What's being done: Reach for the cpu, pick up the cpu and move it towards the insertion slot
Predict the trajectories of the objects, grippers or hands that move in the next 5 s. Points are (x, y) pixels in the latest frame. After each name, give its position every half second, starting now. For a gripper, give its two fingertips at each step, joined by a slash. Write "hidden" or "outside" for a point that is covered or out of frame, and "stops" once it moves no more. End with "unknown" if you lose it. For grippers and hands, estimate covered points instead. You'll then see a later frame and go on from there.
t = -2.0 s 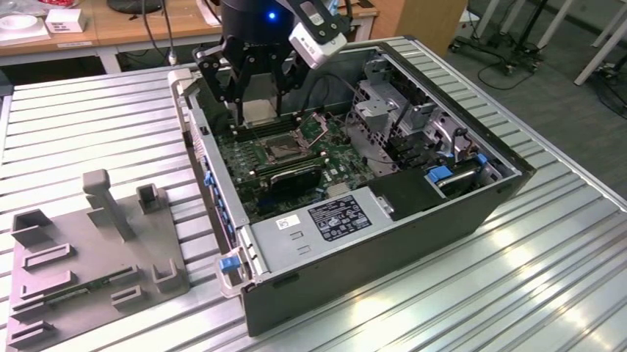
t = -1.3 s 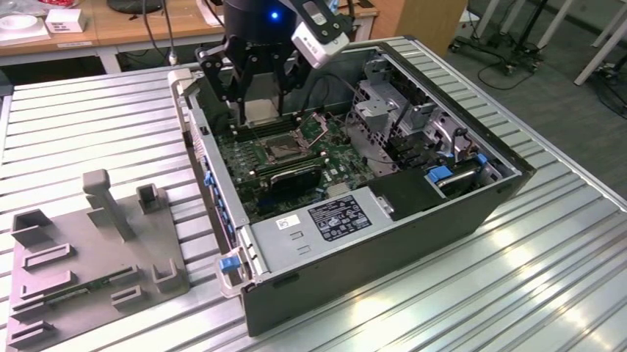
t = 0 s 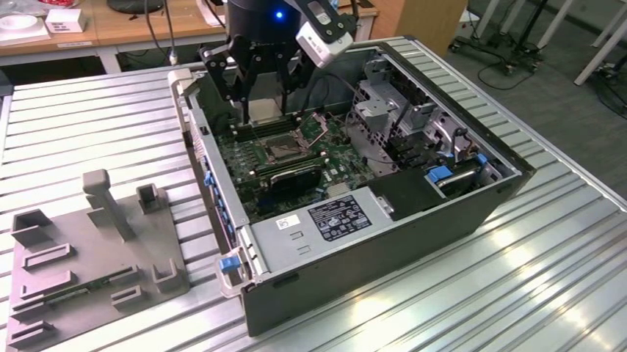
square silver CPU: (265, 110) (265, 110) (266, 109) (268, 109) (270, 109) (272, 109) (274, 108) (276, 107) (279, 107) stops
gripper: (278, 114)/(247, 120) (279, 113)/(248, 120) (280, 113)/(250, 119) (282, 113)/(251, 119) (283, 113)/(252, 119) (284, 112)/(254, 118) (286, 112)/(256, 118) (289, 111)/(259, 117) (291, 110)/(262, 116) stops

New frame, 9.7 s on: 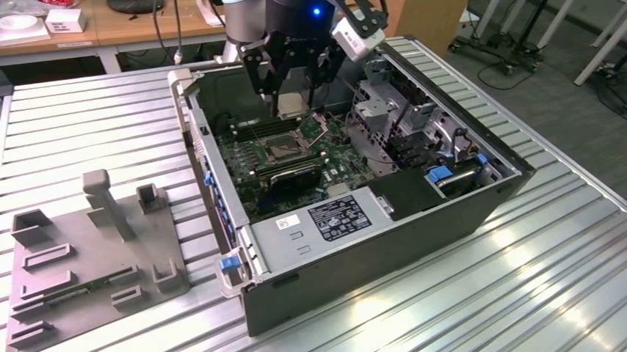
gripper: (303, 108)/(275, 113) (304, 107)/(275, 113) (305, 107)/(276, 113) (306, 107)/(277, 113) (307, 107)/(278, 113) (308, 107)/(279, 112) (309, 106)/(281, 112) (311, 106)/(283, 111) (312, 105)/(284, 110) stops

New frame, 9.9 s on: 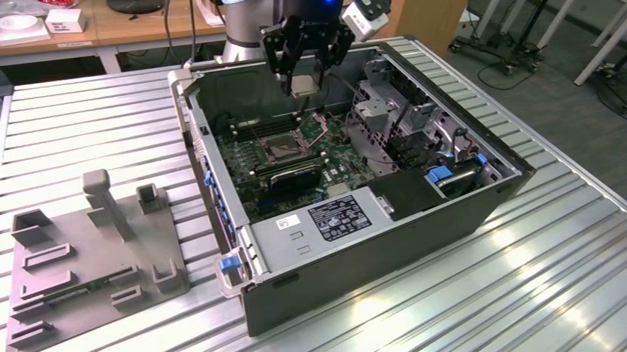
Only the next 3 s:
square silver CPU: (304, 85) (303, 84) (302, 82) (301, 81) (300, 79) (297, 77) (294, 74)
gripper: (314, 89)/(288, 93) (314, 89)/(288, 93) (314, 88)/(288, 92) (312, 85)/(287, 89) (310, 83)/(285, 88) (307, 80)/(282, 84) (304, 78)/(280, 82)

